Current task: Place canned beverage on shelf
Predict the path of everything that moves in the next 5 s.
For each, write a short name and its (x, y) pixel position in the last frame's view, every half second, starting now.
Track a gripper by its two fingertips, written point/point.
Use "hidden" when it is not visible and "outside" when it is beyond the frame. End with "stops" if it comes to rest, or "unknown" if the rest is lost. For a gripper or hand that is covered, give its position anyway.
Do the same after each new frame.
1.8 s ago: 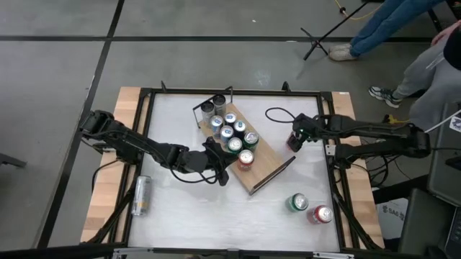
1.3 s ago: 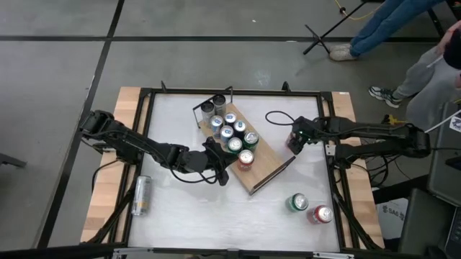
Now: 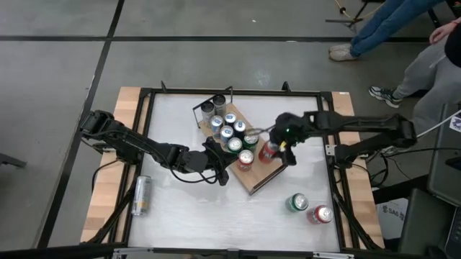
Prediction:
robot's left gripper: (237, 155)/(238, 157) (237, 155)/(238, 157) (237, 155)/(238, 157) (237, 155)/(238, 157) (237, 155)/(238, 157) (237, 155)/(238, 157) (237, 155)/(238, 158) (237, 155)/(238, 158) (238, 153)/(239, 155) (237, 147)/(242, 156) (227, 139)/(233, 151)
robot's right gripper: (271, 155)/(270, 142) (268, 162)/(265, 148) (268, 162)/(265, 148) (266, 164)/(263, 146) (270, 161)/(266, 142) (273, 159)/(269, 140) (268, 156)/(265, 138) (269, 156)/(267, 138) (275, 155)/(272, 136) stops

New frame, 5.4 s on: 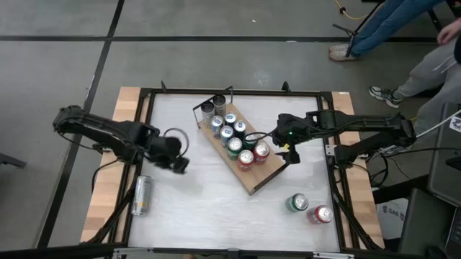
tall silver can: (142, 196) (142, 196) (142, 196) (142, 196) (141, 196) (152, 195) (177, 188) (198, 163) (207, 160) (214, 161) (221, 163)
robot's left gripper: (178, 168)/(188, 172) (145, 180)/(158, 184) (139, 182)/(153, 187) (136, 181)/(150, 186) (137, 183)/(150, 187) (143, 183)/(153, 187) (176, 176)/(185, 178) (194, 151)/(201, 156) (205, 150)/(211, 158) (217, 156)/(221, 167) (225, 155)/(226, 169)
robot's right gripper: (275, 153)/(273, 134) (275, 153)/(272, 134) (275, 153)/(273, 134) (275, 154)/(272, 134) (275, 154)/(272, 134) (275, 154)/(272, 134) (274, 153)/(272, 134) (268, 152)/(266, 132) (255, 155)/(251, 134) (246, 165)/(238, 145) (240, 174)/(232, 154)

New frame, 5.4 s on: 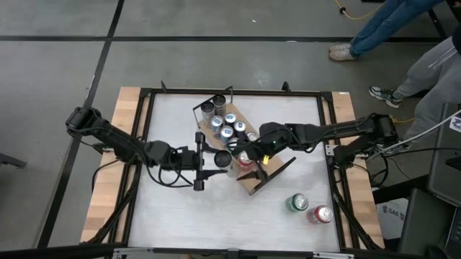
tall silver can: (227, 164) (227, 161) (227, 155) (226, 145) (226, 135) (228, 128) stops
robot's left gripper: (226, 153)/(226, 167) (227, 148)/(228, 162) (227, 146)/(228, 163) (226, 138)/(229, 160) (223, 124)/(231, 146) (223, 115)/(232, 135) stops
robot's right gripper: (236, 179)/(227, 159) (231, 176)/(225, 158) (228, 167)/(225, 155) (226, 160)/(225, 147) (225, 142)/(229, 130) (226, 137)/(231, 125) stops

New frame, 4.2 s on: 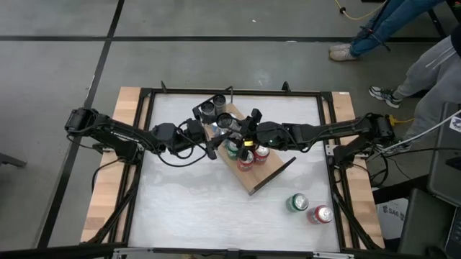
tall silver can: (228, 127) (228, 127) (228, 126) (228, 125) (229, 125) (229, 125) (229, 124) (229, 124) (231, 129) (233, 135) (233, 137)
robot's left gripper: (226, 116)/(232, 131) (226, 116)/(232, 131) (226, 115)/(233, 134) (227, 116)/(234, 134) (228, 117)/(234, 132) (229, 119)/(233, 130) (229, 118)/(233, 129) (229, 118)/(233, 129) (231, 124)/(235, 135) (232, 128)/(235, 140) (233, 132)/(235, 144)
robot's right gripper: (226, 137)/(231, 124) (226, 137)/(231, 124) (224, 135)/(229, 123) (223, 134)/(229, 122) (223, 134)/(229, 122) (223, 134)/(229, 122) (223, 135)/(229, 120) (232, 141)/(239, 120) (247, 131)/(251, 107) (237, 140)/(234, 113) (229, 145)/(226, 120)

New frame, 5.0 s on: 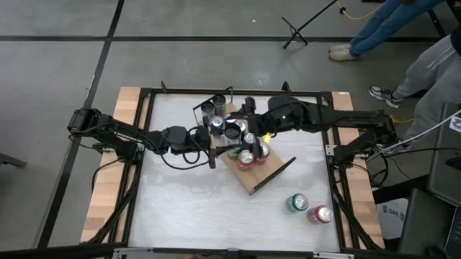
tall silver can: (233, 137) (233, 139) (233, 139) (233, 140) (236, 133) (243, 116) (250, 98) (249, 88) (239, 94) (234, 98) (232, 100)
robot's left gripper: (233, 132)/(235, 144) (233, 133)/(235, 145) (233, 133)/(235, 145) (233, 134)/(235, 146) (233, 130)/(235, 146) (231, 127)/(235, 145) (219, 110)/(227, 127) (210, 101)/(219, 117) stops
robot's right gripper: (229, 145)/(226, 120) (230, 146)/(227, 122) (227, 148)/(224, 125) (226, 143)/(225, 129) (227, 144)/(225, 129) (231, 129)/(230, 114) (245, 99)/(246, 85) (245, 82)/(247, 71) (232, 92)/(233, 82) (227, 97)/(228, 87) (224, 101)/(224, 90)

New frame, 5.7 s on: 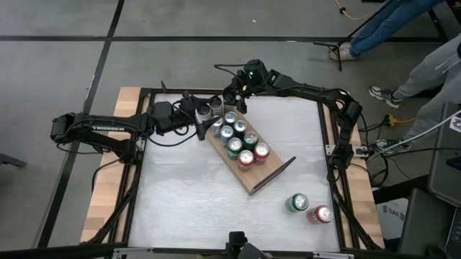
robot's left gripper: (213, 100)/(220, 116) (213, 100)/(220, 116) (215, 107)/(221, 123) (217, 113)/(221, 130) (219, 128)/(220, 147) (219, 137)/(219, 157) stops
robot's right gripper: (224, 102)/(225, 90) (225, 98)/(226, 85) (240, 105)/(241, 91) (265, 152)/(269, 136) (285, 191)/(293, 176) (295, 197)/(306, 185) (290, 203)/(300, 192) (292, 206)/(302, 193) stops

